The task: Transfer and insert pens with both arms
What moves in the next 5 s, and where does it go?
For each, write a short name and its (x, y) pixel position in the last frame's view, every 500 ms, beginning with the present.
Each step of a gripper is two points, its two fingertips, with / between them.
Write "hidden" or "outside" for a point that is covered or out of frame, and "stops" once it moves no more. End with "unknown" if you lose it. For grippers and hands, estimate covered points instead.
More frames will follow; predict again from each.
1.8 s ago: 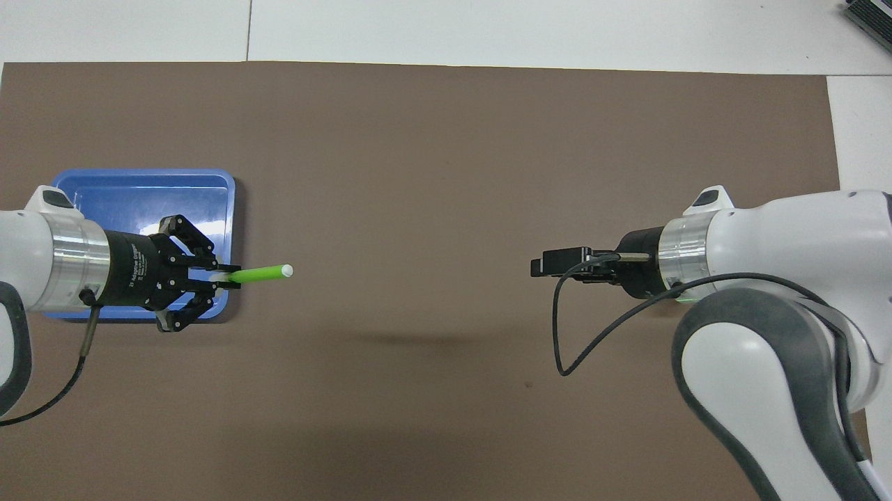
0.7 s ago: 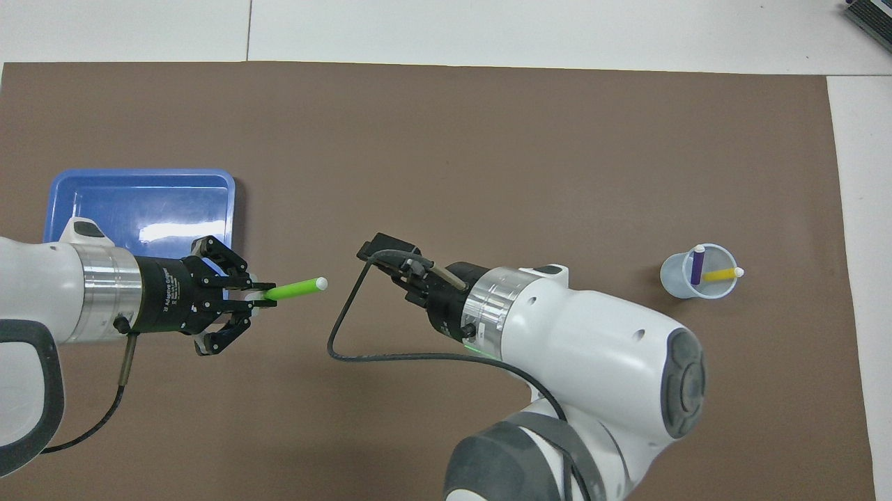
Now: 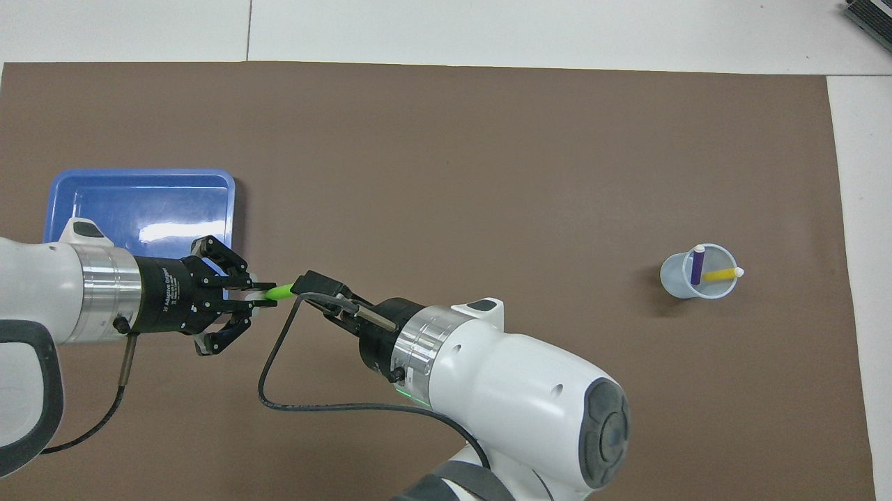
green pen: (287, 291) (287, 291) (287, 291) (287, 292) (288, 290) (325, 289) (457, 297) hidden hidden (691, 262) (705, 264)
robot's left gripper: (269, 287)/(270, 299) (269, 287)/(270, 299) (269, 287)/(270, 299) (269, 288)/(270, 300) (265, 273)/(268, 315) (255, 259)/(261, 328) (241, 273)/(218, 336) (185, 302)/(133, 338) (107, 294)/(41, 311) (85, 251)/(16, 267) (105, 240)/(32, 250)
robot's right gripper: (344, 319)/(299, 286) (328, 304)/(298, 281) (322, 297)/(301, 282) (314, 293)/(305, 286) (316, 292)/(307, 285) (356, 285)/(345, 280) (474, 281)/(462, 282) (603, 297)/(593, 303) (708, 264)/(700, 273) (698, 251)/(691, 260) (711, 250)/(705, 259)

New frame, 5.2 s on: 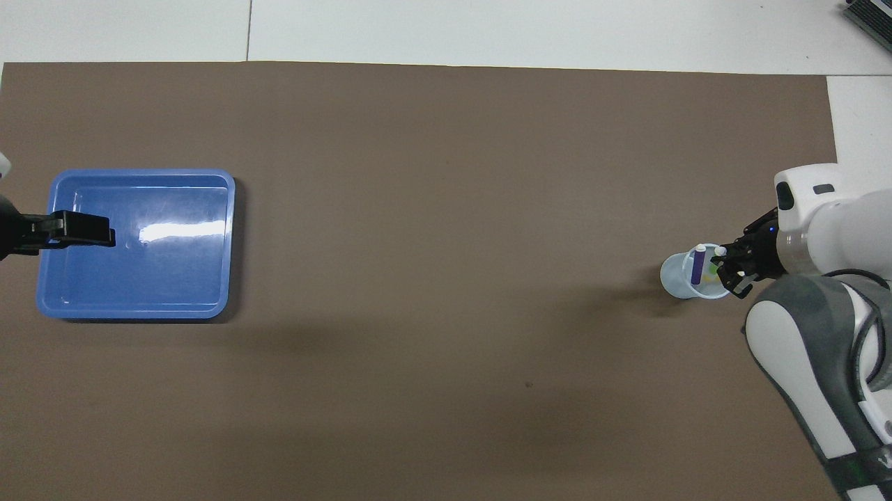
green pen: (714, 266) (698, 266) (695, 275) (698, 280) (698, 282) (694, 274) stops
robot's left gripper: (106, 237)/(33, 246) (100, 213)/(26, 221) (116, 207)/(43, 213) (102, 201)/(23, 206) stops
robot's right gripper: (723, 252)/(716, 261) (708, 253)/(701, 262) (701, 261)/(695, 269) (712, 273)/(706, 282) (709, 275)/(703, 283) (716, 262)/(695, 290) (714, 256)/(683, 296) (730, 294)/(687, 329) (744, 309)/(693, 333) (756, 294)/(697, 314) (745, 261)/(681, 276)

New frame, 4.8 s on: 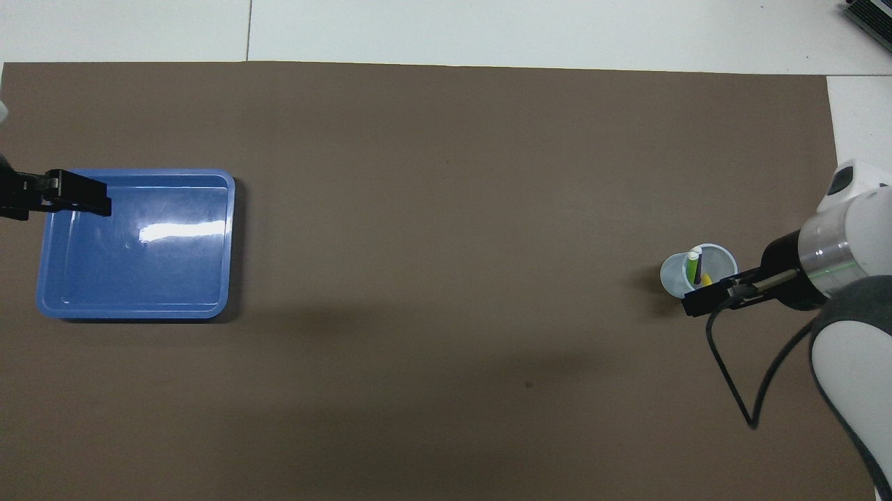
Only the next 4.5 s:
robot's right gripper: (743, 275)/(679, 291) (763, 247)/(697, 263) (759, 243)/(692, 259) (748, 241)/(683, 259) (756, 242)/(689, 255) (776, 249)/(705, 261) (847, 250)/(777, 246) (865, 248)/(795, 241) (843, 237)/(769, 238) (831, 234)/(757, 240)

